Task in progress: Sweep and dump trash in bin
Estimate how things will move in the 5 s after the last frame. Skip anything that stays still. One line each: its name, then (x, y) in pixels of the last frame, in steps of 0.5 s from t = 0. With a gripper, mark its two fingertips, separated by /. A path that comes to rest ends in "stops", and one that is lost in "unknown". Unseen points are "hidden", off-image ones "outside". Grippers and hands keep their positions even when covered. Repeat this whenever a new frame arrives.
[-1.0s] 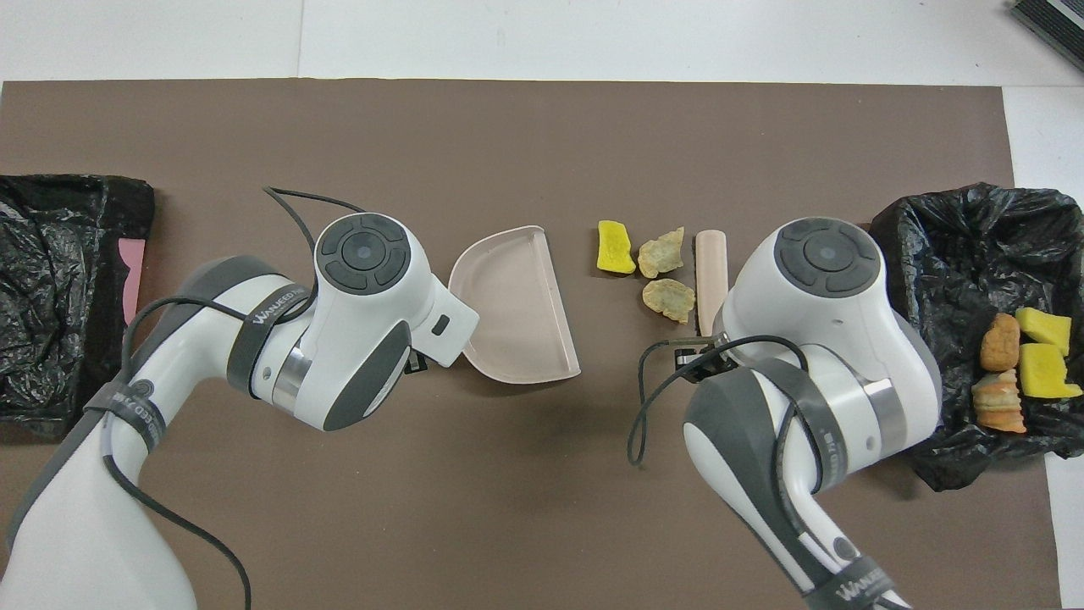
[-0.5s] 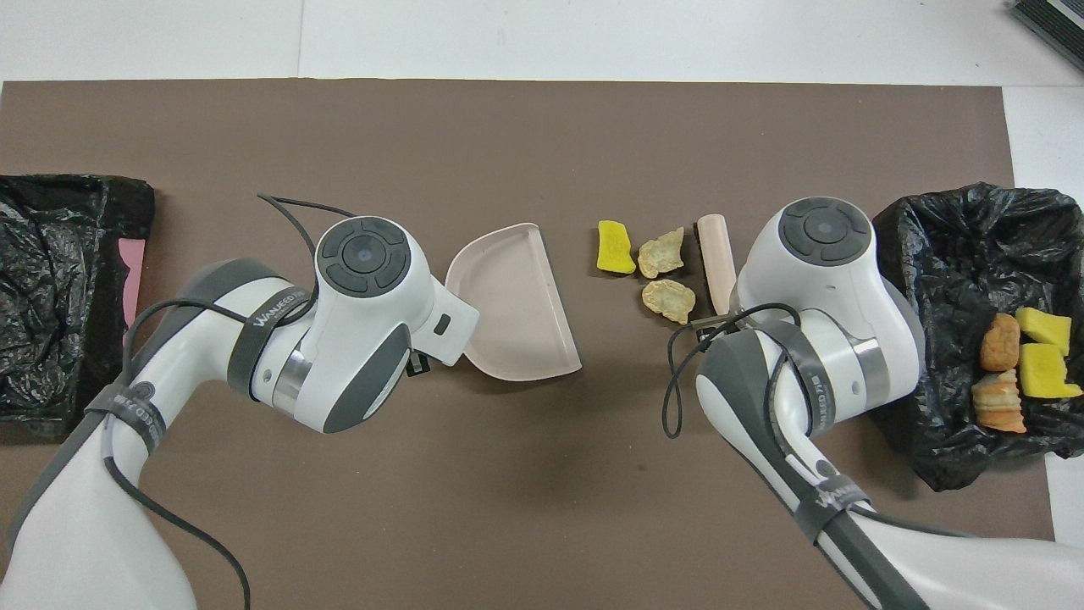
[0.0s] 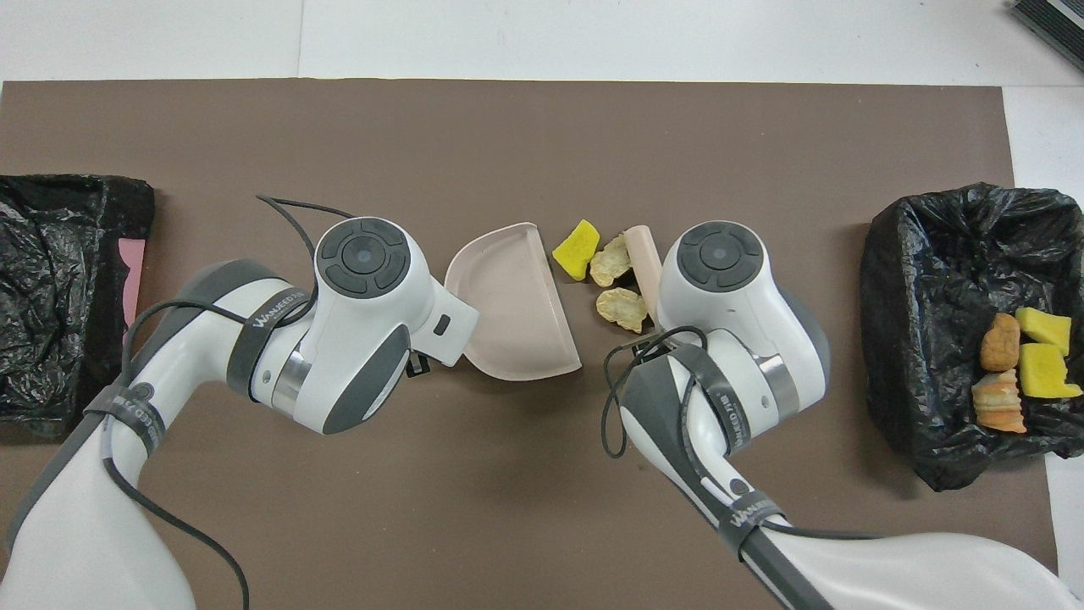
beige dustpan: (491, 307) (488, 307) (469, 297) (367, 277) (194, 265) (34, 266) hidden hidden hidden hidden (102, 287)
beige hand brush: (664, 329) (594, 363) (616, 343) (627, 357) (579, 412) (527, 473) (515, 501) stops
yellow sponge piece: (576, 249) (507, 265) (471, 262) (376, 241) (201, 230) (66, 227) hidden hidden hidden hidden hidden
tan food scrap: (611, 259) (526, 309) (486, 313) (389, 296) (222, 286) (50, 285) hidden (0, 305) hidden hidden hidden
tan food scrap: (622, 308) (547, 348) (509, 348) (413, 335) (253, 326) (83, 328) hidden (17, 341) (19, 328) (20, 315) hidden
robot's left gripper: (415, 342)/(409, 322) (414, 342)/(408, 322) (400, 336)/(394, 317) (284, 310)/(280, 288) (64, 314)/(55, 291) outside outside outside outside outside outside
robot's right gripper: (685, 354)/(670, 359) (612, 389)/(598, 398) (640, 370)/(625, 378) (664, 390)/(647, 396) (585, 466)/(566, 469) (542, 520)/(524, 522) (532, 548)/(514, 551) (528, 555)/(510, 558) (530, 557)/(512, 559) (533, 543)/(507, 545) (572, 490)/(500, 491)

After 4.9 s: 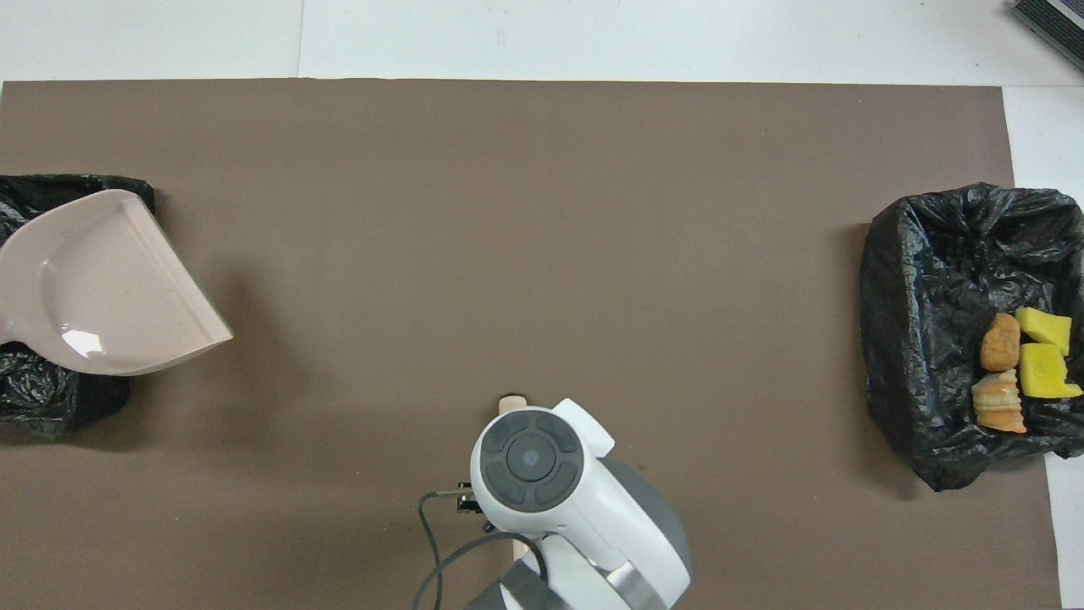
beige dustpan: (81, 291) (239, 256) (374, 228) (465, 228) (495, 234) stops
robot's left gripper: outside (184, 338)/(161, 325) (367, 302)/(344, 299) (475, 288)/(453, 288) (506, 290)/(485, 290) (515, 294)/(482, 294) (497, 290)/(432, 292) (339, 307)/(262, 300) (163, 311)/(69, 298) (104, 312)/outside (94, 318)/outside
robot's right gripper: (561, 503)/(490, 504) (665, 383)/(588, 382) (841, 294)/(758, 298) (958, 282)/(869, 290) (1041, 296)/(943, 298) (1054, 304)/(954, 305) (1039, 306)/(943, 306) (1038, 306)/(943, 305) (1039, 297)/(944, 296) stops

